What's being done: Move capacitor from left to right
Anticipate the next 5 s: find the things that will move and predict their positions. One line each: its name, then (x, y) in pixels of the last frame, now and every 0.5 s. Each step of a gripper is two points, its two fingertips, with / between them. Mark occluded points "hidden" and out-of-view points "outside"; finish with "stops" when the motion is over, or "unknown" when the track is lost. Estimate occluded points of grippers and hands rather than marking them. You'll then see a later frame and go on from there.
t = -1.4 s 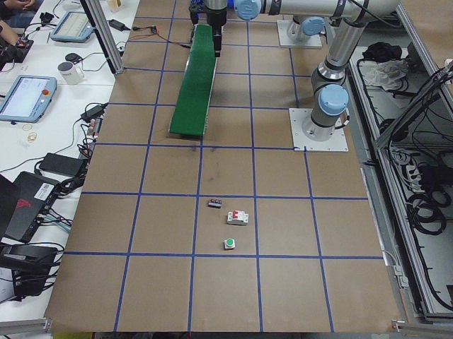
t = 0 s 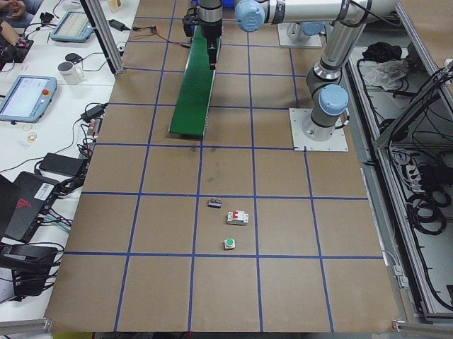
dark cylindrical capacitor: (214, 203) (214, 203) (214, 203) (214, 203) (214, 203) (214, 203) (214, 198) (212, 182) (210, 167) (203, 135) (194, 120)
robot's left gripper: (213, 70)/(212, 56) (213, 111)/(211, 94) (203, 166)/(205, 147) (201, 200)/(204, 180) (207, 209)/(212, 189) (210, 211)/(215, 192) (211, 211)/(215, 195) (213, 207)/(214, 200) (210, 187)/(212, 180) (203, 138)/(204, 132) (192, 121)/(193, 115)

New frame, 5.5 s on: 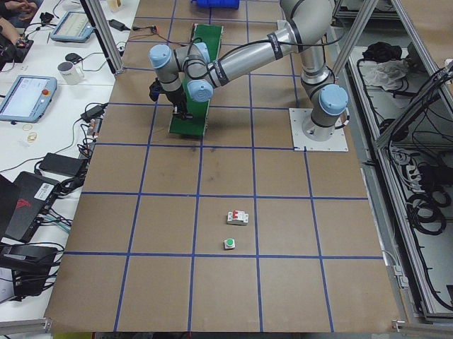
dark cylindrical capacitor: (186, 116) (187, 115) (187, 115) (189, 115) (191, 106) (192, 100) (193, 94) (195, 87) (197, 80) (198, 74) (199, 67)
robot's left gripper: (185, 120)/(186, 114) (181, 120)/(182, 114) (186, 119)/(187, 113) (187, 119)/(188, 113) (190, 100)/(192, 86) (208, 59)/(210, 45) (211, 50)/(213, 35) (210, 51)/(212, 36) (207, 50)/(208, 35) stops
robot's right gripper: outside outside outside (203, 5)/outside (201, 22)/(203, 13) (203, 29)/(203, 20) (203, 34)/(203, 27) (205, 36)/(205, 31) stops

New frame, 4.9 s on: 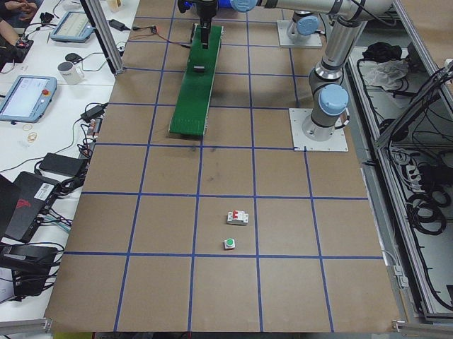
dark cylindrical capacitor: (199, 69) (201, 62) (202, 57) (203, 51) (204, 46) (205, 41) (206, 36) hidden hidden hidden hidden
robot's right gripper: (204, 36)/(205, 31) (204, 36)/(205, 31) (204, 36)/(205, 31) (203, 37)/(205, 31) (203, 37)/(205, 32) (204, 40)/(206, 35) (207, 39)/(208, 33) (208, 32)/(208, 29) outside outside outside

